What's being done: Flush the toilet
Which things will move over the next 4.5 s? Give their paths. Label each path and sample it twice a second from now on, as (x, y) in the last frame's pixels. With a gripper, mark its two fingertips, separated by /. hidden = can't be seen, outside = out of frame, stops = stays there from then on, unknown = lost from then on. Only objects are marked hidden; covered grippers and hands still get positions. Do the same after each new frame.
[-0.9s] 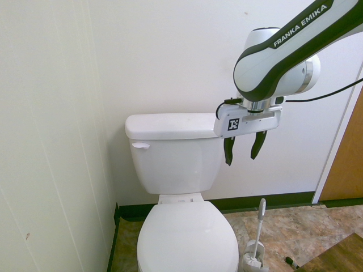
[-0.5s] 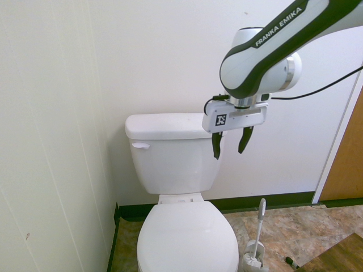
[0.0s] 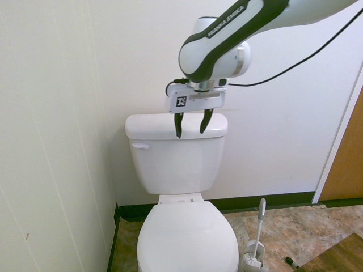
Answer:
robot gripper: (179, 138)/(201, 134) (142, 143)/(163, 137) (138, 144)/(156, 139) (137, 142)/(147, 139) (138, 142)/(141, 141) (137, 147)/(139, 147) (136, 151)/(138, 150) (136, 147)/(138, 147) (144, 136)/(145, 136) (153, 131)/(155, 131)

